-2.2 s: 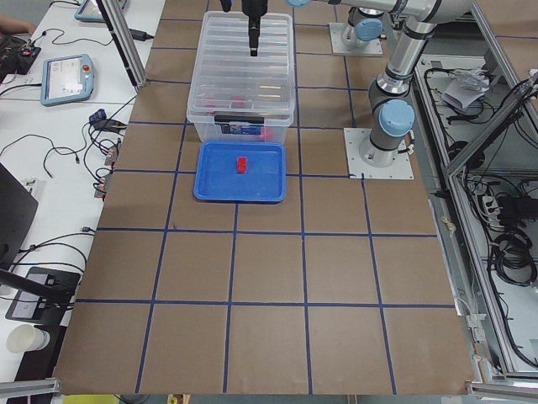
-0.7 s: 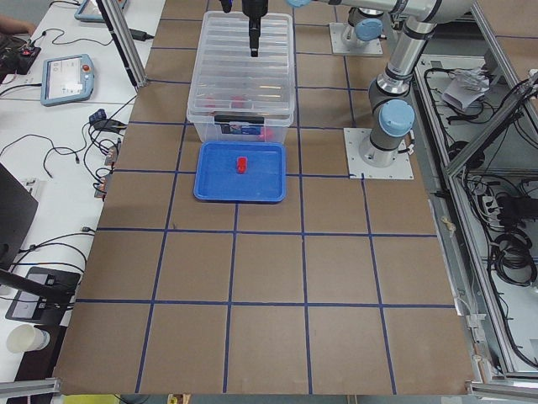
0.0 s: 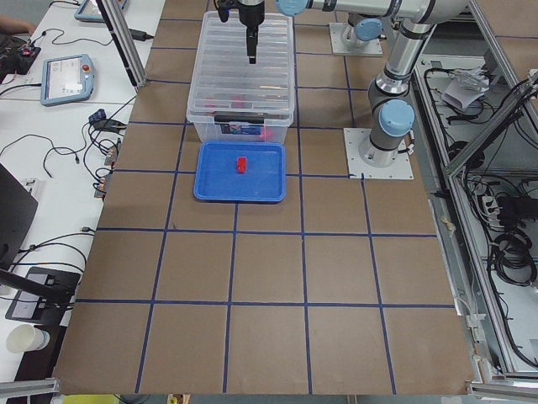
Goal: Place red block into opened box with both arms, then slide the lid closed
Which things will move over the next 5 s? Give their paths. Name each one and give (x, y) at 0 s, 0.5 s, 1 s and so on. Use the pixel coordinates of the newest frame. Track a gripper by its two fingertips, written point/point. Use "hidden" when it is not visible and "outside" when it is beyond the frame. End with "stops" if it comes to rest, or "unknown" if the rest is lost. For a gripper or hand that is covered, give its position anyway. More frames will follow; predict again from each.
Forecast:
clear ribbed plastic lid: (245, 61) (245, 58) (245, 55) (245, 50) (246, 43) (246, 35) (247, 29) stops
robot's left gripper: (253, 65)/(254, 48) (250, 75)/(252, 58) (245, 91)/(247, 73) (242, 111)/(245, 92) (234, 139)/(240, 119) (236, 158)/(239, 138) (241, 168)/(234, 149) (239, 178)/(229, 161) (252, 176)/(234, 166) (253, 171)/(234, 164) (253, 169)/(234, 164)
robot's right gripper: (248, 15)/(249, 4) (243, 20)/(244, 9) (244, 21)/(245, 9) (244, 18)/(245, 4) (244, 10)/outside (244, 5)/outside (245, 0)/outside (247, 0)/outside outside outside outside

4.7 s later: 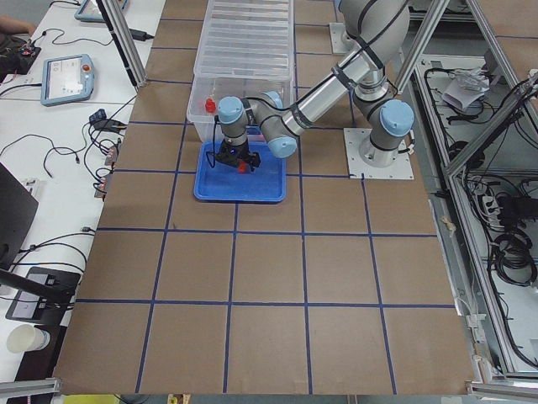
red block: (241, 165) (242, 166) (238, 159) (231, 136) (224, 113) (222, 101) (227, 105) (231, 109) hidden hidden hidden
robot's left gripper: (253, 170)/(232, 164) (250, 167)/(239, 164) (243, 164)/(235, 161) (231, 153)/(223, 148) (228, 122)/(223, 116) (229, 102)/(227, 96) (233, 107)/(231, 101) (236, 114)/(235, 108) (241, 121)/(240, 115) (243, 124)/(242, 118) (243, 127)/(241, 121)

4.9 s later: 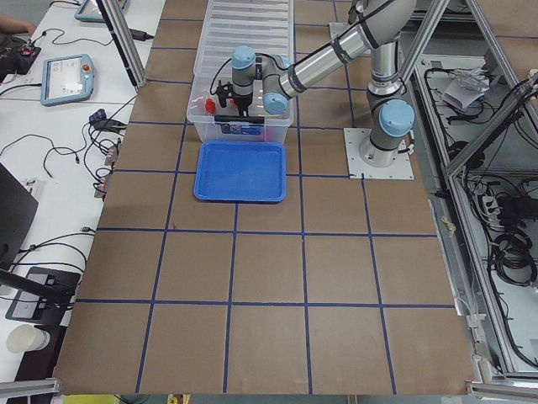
clear ribbed plastic lid: (247, 27) (247, 27) (247, 27) (247, 27) (247, 27) (247, 28) (246, 32) (246, 44) (245, 55) (245, 59) (245, 62)
robot's left gripper: (243, 127)/(242, 121) (239, 125)/(236, 110) (236, 113)/(233, 96) (241, 87)/(238, 70) (247, 75)/(244, 58) (246, 70)/(245, 53) (248, 60)/(249, 43) (249, 57)/(251, 40) stops
robot's right gripper: outside outside outside outside outside outside outside (253, 6)/outside (251, 14)/(249, 5) (246, 6)/outside outside

